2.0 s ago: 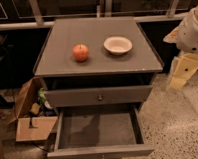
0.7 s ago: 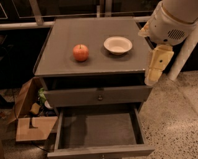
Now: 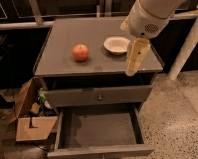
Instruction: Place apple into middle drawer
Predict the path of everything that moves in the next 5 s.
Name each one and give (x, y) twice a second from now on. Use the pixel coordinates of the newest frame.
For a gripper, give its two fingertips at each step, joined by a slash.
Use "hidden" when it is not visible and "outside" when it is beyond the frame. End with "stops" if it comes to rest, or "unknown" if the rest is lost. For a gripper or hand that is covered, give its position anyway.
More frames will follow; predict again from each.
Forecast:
robot gripper: (129, 75)/(120, 28) (112, 65)/(101, 22) (109, 65)/(101, 24) (101, 59)/(96, 23) (95, 55)/(90, 22) (90, 52)/(85, 21) (84, 48)/(80, 20) (81, 52)/(77, 25) (80, 56)/(77, 30) (81, 59)/(78, 33) (81, 60)/(78, 35)

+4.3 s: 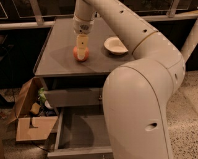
red apple: (81, 53) (81, 53) (81, 53) (81, 52) (80, 51) (82, 49) (87, 48) (93, 49) (100, 57) (108, 74) (111, 82)
robot gripper: (81, 59)/(78, 33) (81, 60)/(78, 35) (81, 61)/(78, 36) (81, 60)/(78, 39) (80, 58)/(79, 44) (81, 56)/(80, 42) (85, 57)/(84, 42) (90, 58)/(90, 42) (97, 67)/(97, 51) (103, 84)/(104, 68) (105, 93)/(107, 77)

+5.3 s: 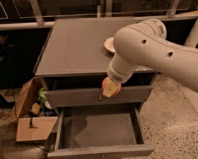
red apple: (111, 86) (111, 105) (111, 113) (111, 117) (110, 126) (109, 131) (108, 133) (106, 136) (105, 136) (104, 136) (104, 133)
robot gripper: (106, 96)/(107, 81) (106, 114)/(107, 100) (105, 121)/(107, 108) (105, 125)/(107, 112) (104, 134)/(106, 122) (103, 138)/(105, 127) (102, 139)/(104, 129) (100, 142)/(102, 132) (99, 141)/(101, 132) (98, 140)/(101, 131) (98, 137)/(100, 129)

